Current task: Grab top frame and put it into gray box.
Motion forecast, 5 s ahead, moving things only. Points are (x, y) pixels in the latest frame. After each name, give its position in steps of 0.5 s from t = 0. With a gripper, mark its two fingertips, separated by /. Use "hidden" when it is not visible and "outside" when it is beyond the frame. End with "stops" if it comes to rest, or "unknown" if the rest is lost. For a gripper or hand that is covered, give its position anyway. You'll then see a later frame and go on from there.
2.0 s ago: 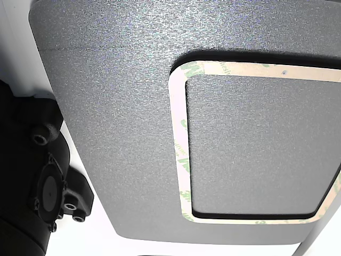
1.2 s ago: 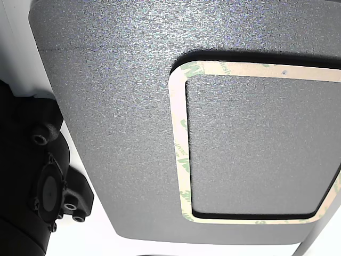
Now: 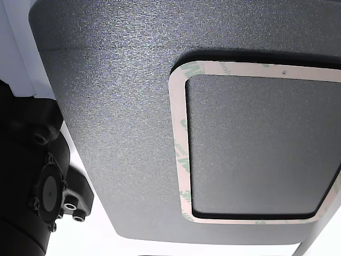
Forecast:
rectangular frame with adhesive backing: (268, 145) (268, 145) (268, 145) (268, 145) (268, 145) (268, 145) (268, 145) (268, 145) (268, 145) (272, 148) (280, 156)
black robot gripper: outside outside outside outside outside outside (340, 144)/(340, 154) (340, 141)/(340, 150) (339, 134)/(340, 142) (339, 131)/(340, 138) outside

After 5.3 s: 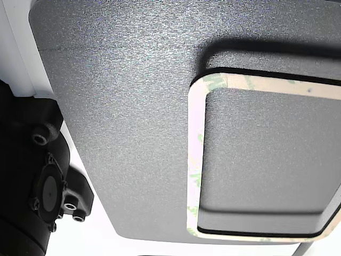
rectangular frame with adhesive backing: (286, 161) (278, 231) hidden hidden hidden hidden hidden hidden hidden hidden hidden

